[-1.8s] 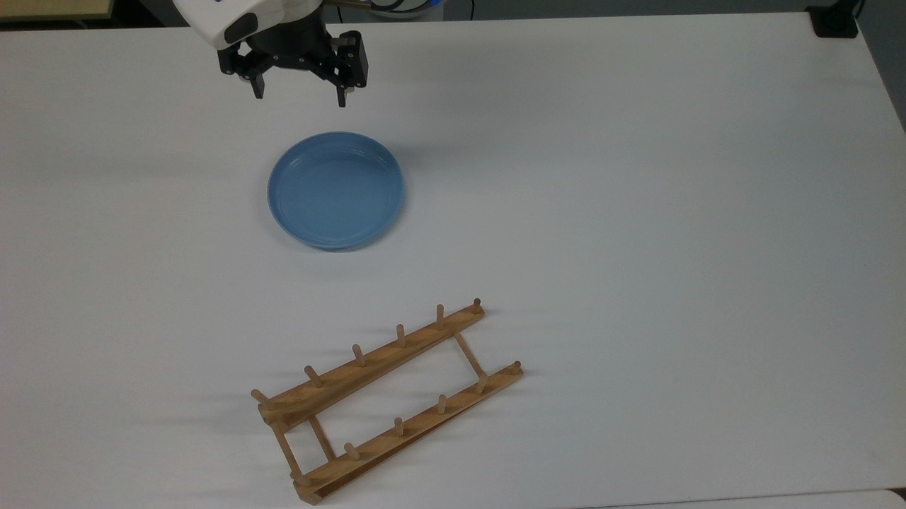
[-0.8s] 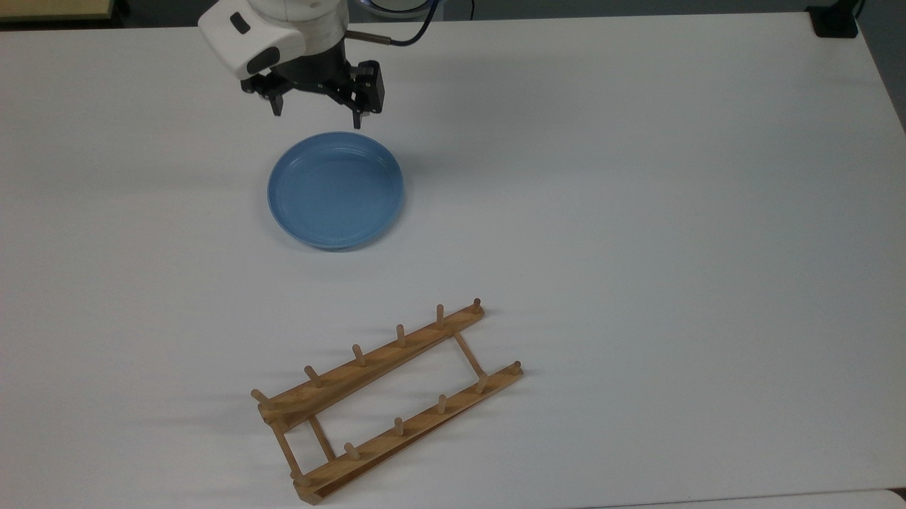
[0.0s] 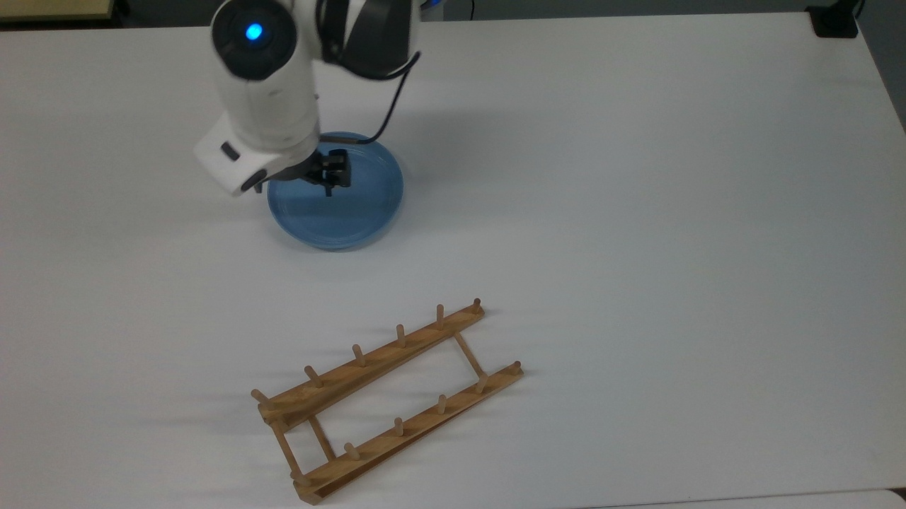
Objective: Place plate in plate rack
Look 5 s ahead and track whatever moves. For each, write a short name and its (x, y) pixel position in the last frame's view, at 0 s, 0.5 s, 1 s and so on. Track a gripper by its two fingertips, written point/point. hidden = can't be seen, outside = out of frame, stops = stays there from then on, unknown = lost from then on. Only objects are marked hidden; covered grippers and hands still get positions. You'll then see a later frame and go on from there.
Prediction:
blue plate: (335, 191) (335, 191) (338, 199) (346, 208) (346, 218) (348, 220) (348, 221) (348, 222) (348, 228) (347, 241) (340, 246)
gripper: (263, 187)/(326, 190) (250, 206)/(300, 198) (270, 217)/(290, 214) (281, 221)/(294, 218) (262, 210)/(262, 209) (233, 197)/(238, 197) (232, 222)/(284, 214) (260, 238)/(302, 230) (283, 243)/(293, 241) (277, 240)/(283, 239) (233, 223)/(233, 223)

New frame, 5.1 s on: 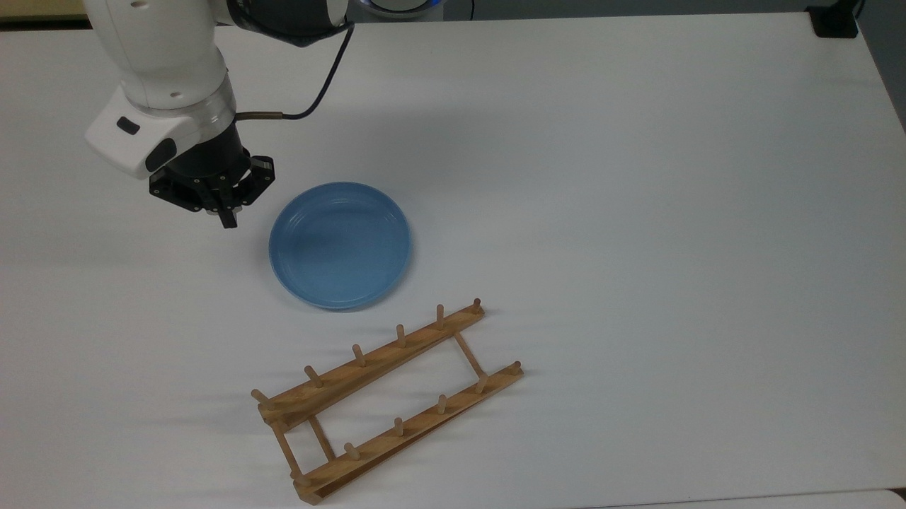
blue plate: (340, 246) (340, 246) (340, 246) (338, 253) (340, 258) (318, 240) (259, 213) (238, 242) (255, 287) (279, 324) (320, 358)
gripper: (231, 222)/(231, 222) (256, 223)/(286, 219) (253, 231)/(286, 229) (258, 249)/(280, 248) (274, 255)/(277, 255) (260, 255)/(262, 255) (154, 203)/(158, 203) (141, 214)/(145, 214) (180, 258)/(184, 259) (217, 286)/(221, 287) (262, 324)/(266, 324)

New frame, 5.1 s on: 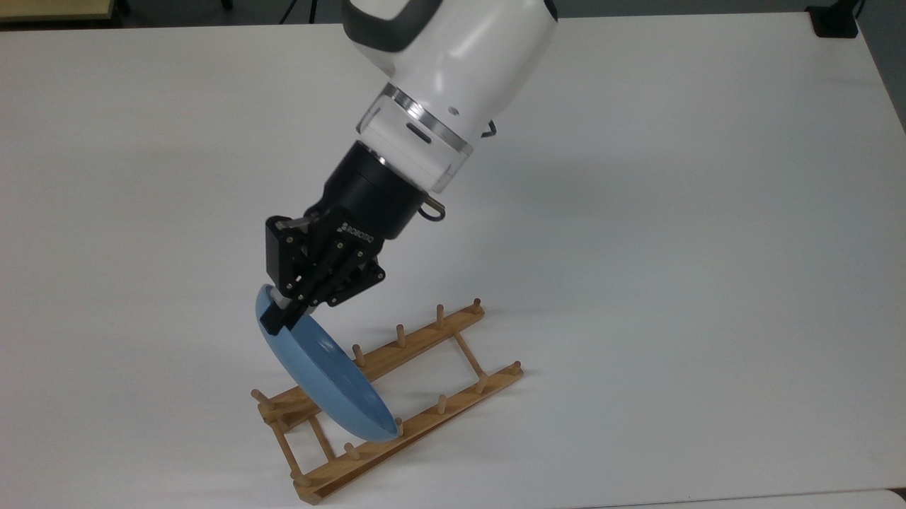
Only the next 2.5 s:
blue plate: (327, 363) (339, 374) (344, 379) (356, 400) stops
gripper: (268, 327)/(271, 328) (286, 339)/(289, 340) (301, 353)/(307, 354) (286, 341)/(344, 362) (393, 308)/(478, 337) (395, 192)/(467, 216)

